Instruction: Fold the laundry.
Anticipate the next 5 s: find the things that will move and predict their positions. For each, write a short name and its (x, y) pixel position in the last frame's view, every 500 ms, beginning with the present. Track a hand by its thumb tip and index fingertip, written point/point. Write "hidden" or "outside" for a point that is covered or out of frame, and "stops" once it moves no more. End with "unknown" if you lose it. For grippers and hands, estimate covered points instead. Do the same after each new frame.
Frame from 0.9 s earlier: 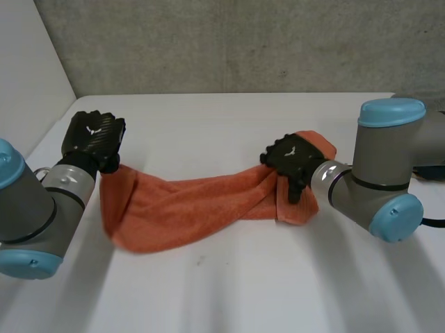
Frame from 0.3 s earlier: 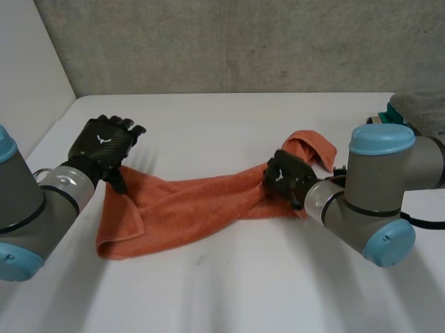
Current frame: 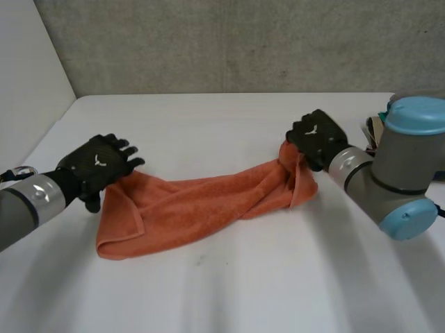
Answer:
orange towel: (206, 200) (209, 198) (209, 59) (204, 132) (203, 157) (202, 160) (201, 163) (195, 159) (166, 131) (191, 143) (233, 208)
left black-gloved robot hand: (94, 210)/(143, 162) (117, 208)/(138, 194) (46, 55)/(53, 45) (77, 147)/(82, 134) (90, 184)/(106, 150) (82, 174)/(97, 142) (72, 160)/(82, 135) (64, 148)/(70, 129) outside outside (92, 163)/(102, 142)
right black-gloved robot hand: (307, 161)/(289, 140) (324, 161)/(311, 142) outside (336, 180)/(330, 168) (330, 186)/(311, 155) (325, 196)/(306, 159) (322, 207)/(306, 169) (312, 210)/(301, 173) (276, 185)/(275, 158) (296, 134)/(298, 115) (336, 135)/(327, 126)

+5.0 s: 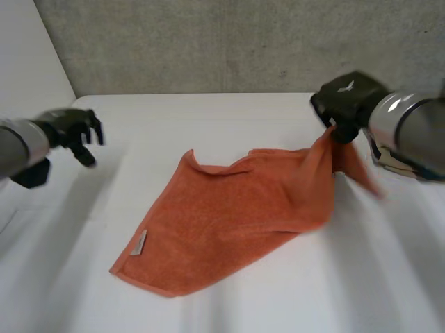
orange towel: (233, 208) (216, 194) (181, 35) (189, 131) (190, 161) (191, 163) (200, 132) (215, 78) (230, 25) (230, 90) (226, 145)
left black-gloved robot hand: (92, 163)/(102, 142) (186, 155)/(206, 97) outside (146, 158)/(152, 139) (118, 178)/(122, 145) (111, 196)/(117, 166) outside outside outside outside (97, 159)/(102, 147)
right black-gloved robot hand: (336, 135)/(327, 126) (265, 72)/(256, 55) outside (272, 166)/(257, 140) (279, 176)/(266, 152) (284, 178)/(273, 155) outside outside outside outside (326, 176)/(323, 163)

